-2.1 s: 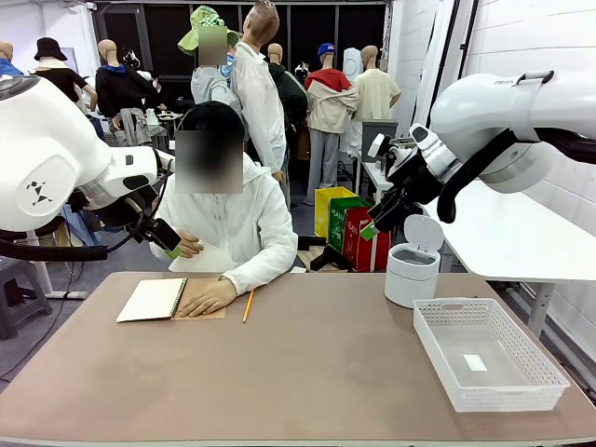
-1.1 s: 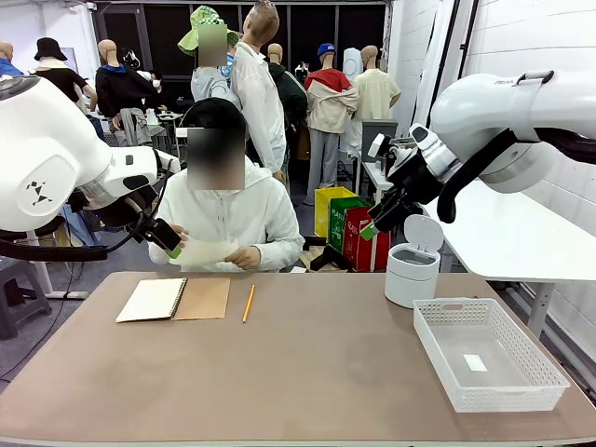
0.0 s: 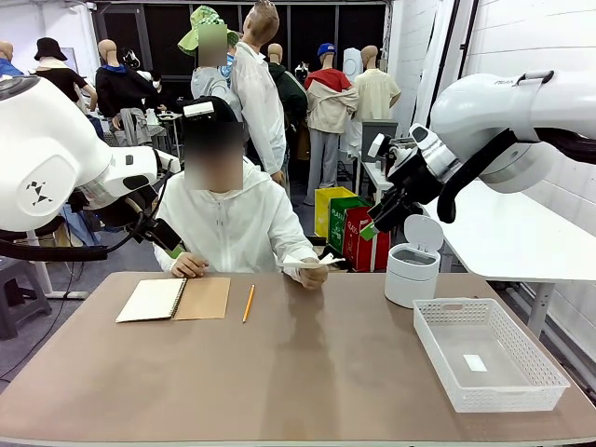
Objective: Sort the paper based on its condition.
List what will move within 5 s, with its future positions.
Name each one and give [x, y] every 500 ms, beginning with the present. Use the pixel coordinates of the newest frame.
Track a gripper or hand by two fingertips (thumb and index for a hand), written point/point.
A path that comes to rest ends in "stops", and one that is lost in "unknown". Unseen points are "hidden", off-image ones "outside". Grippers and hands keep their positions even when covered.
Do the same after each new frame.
white sheet of paper: [311, 263] [306, 263] [308, 263] [311, 263] [314, 264] [317, 264] [319, 264] [321, 265] [322, 266] stops
robot's right gripper: [370, 219]/[363, 236] [376, 226]/[365, 238] [393, 253]/[376, 247] [393, 253]/[376, 247] [388, 261]/[367, 239] [374, 272]/[358, 237] [366, 288]/[353, 251] [365, 291]/[352, 254] [350, 286]/[343, 251] [343, 278]/[340, 256] [342, 281]/[338, 261]

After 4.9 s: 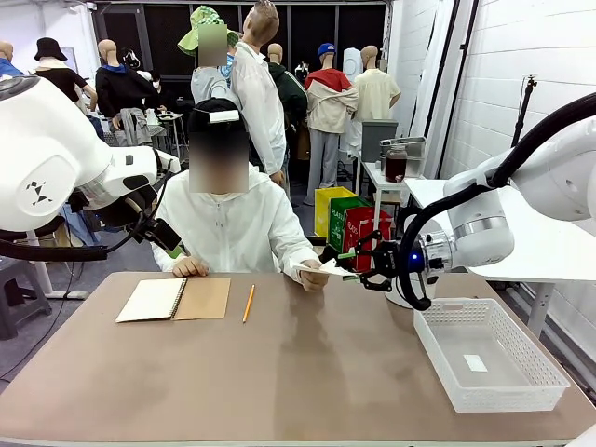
white sheet of paper: [324, 269] [321, 271] [316, 277] [367, 262] [425, 291] [451, 318] [464, 330] [468, 343] [468, 347] [468, 356] [468, 358]
orange pencil: [249, 304] [249, 304] [249, 304] [249, 304] [246, 299] [205, 257] [179, 259] [149, 279] [145, 284] stops
hand on the left: [207, 267]/[204, 274] [207, 267]/[204, 274] [207, 267]/[204, 274] [207, 267]/[204, 274] [207, 267]/[205, 274] [190, 255]/[190, 263] [174, 257]/[169, 263] [155, 289]/[148, 291] [157, 299]/[152, 301] [160, 299]/[155, 302] [161, 299]/[156, 303]
hand on the right: [305, 262]/[303, 273] [305, 263]/[303, 276] [304, 263]/[300, 277] [293, 255]/[284, 277] [249, 286]/[251, 298] [203, 255]/[192, 264] [190, 262]/[185, 270] [184, 272]/[180, 280] [180, 275]/[175, 283] [185, 267]/[181, 273] [185, 270]/[180, 280]
robot's right gripper: [342, 279]/[338, 259] [341, 280]/[340, 277] [340, 278]/[340, 277] [381, 254]/[381, 254] [435, 269]/[434, 269] [469, 309]/[469, 309] [495, 327]/[495, 327] [495, 347]/[495, 347] [500, 352]/[492, 349] [529, 358]/[496, 350] [540, 345]/[492, 333]

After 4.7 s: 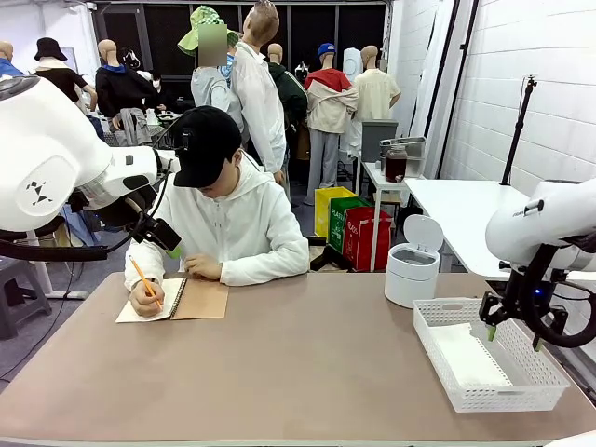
hand on the right: [187, 264]/[184, 270] [184, 275]/[177, 287] [180, 286]/[170, 303] [175, 292]/[166, 311] [174, 293]/[166, 314] [171, 295]/[164, 318] stops
robot's right gripper: [538, 353]/[495, 342] [540, 345]/[492, 334] [540, 346]/[492, 334] [524, 332]/[478, 316] [487, 286]/[444, 272] [447, 268]/[416, 272] [435, 270]/[411, 280] [432, 264]/[409, 276] [402, 235]/[388, 256] [394, 228]/[381, 248] [394, 227]/[382, 248]

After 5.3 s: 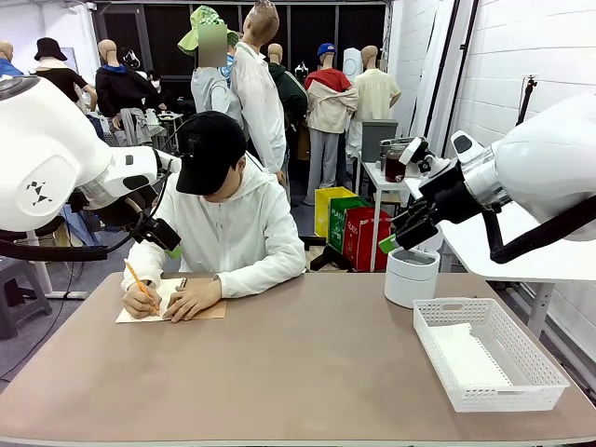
orange pencil: [142, 286] [142, 285] [138, 286] [135, 286] [135, 286] [135, 285] [135, 285] [131, 285] stops
hand on the left: [159, 301]/[155, 305] [159, 300]/[154, 305] [156, 301]/[151, 305] [153, 301]/[148, 305] [152, 301]/[147, 305] [152, 301]/[147, 305] [152, 301]/[146, 305] [150, 300]/[144, 305] stops

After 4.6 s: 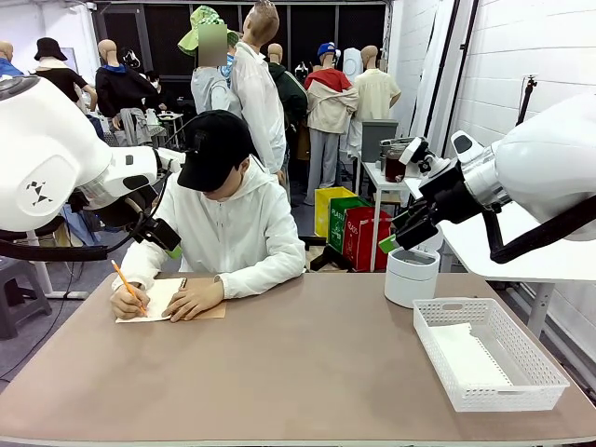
orange pencil: [129, 288] [128, 287] [127, 286] [127, 286] [126, 286] [125, 286] [123, 287] [124, 287] [122, 286] [119, 286] [116, 287]
hand on the left: [147, 301]/[142, 306] [146, 300]/[140, 306] [145, 300]/[138, 305] [144, 300]/[139, 305] [143, 300]/[137, 305] [143, 300]/[136, 305] [141, 300]/[134, 305] [141, 300]/[135, 305] [140, 300]/[133, 306] [136, 300]/[131, 307] [133, 301]/[130, 308]

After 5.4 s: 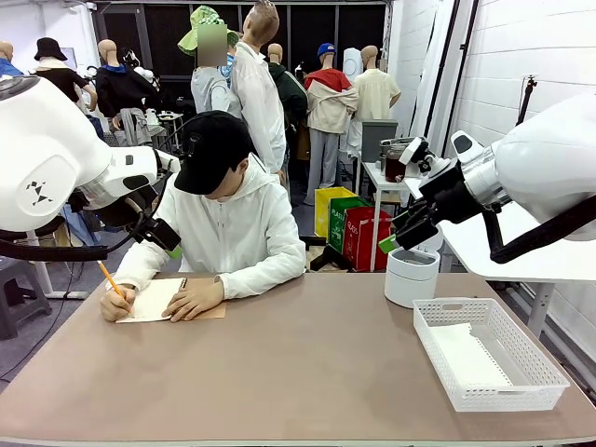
orange pencil: [116, 287] [115, 288] [115, 288] [108, 288] [108, 288] [108, 288] [108, 288] [105, 287] [103, 286] [113, 287] [130, 290]
hand on the left: [132, 301]/[129, 308] [130, 301]/[128, 309] [129, 301]/[126, 308] [125, 301]/[121, 308] [124, 301]/[120, 308] [124, 301]/[119, 308] [123, 301]/[118, 308] [122, 300]/[117, 308] [120, 298]/[116, 307] [123, 297]/[119, 306] [128, 296]/[125, 304]
hand on the right: [172, 297]/[162, 316] [172, 297]/[162, 316] [172, 297]/[162, 316] [172, 297]/[162, 316] [172, 297]/[162, 316] [172, 297]/[162, 316] [172, 297]/[162, 316] [172, 297]/[162, 316] [172, 297]/[162, 316] [192, 291]/[187, 307] [226, 281]/[227, 292]

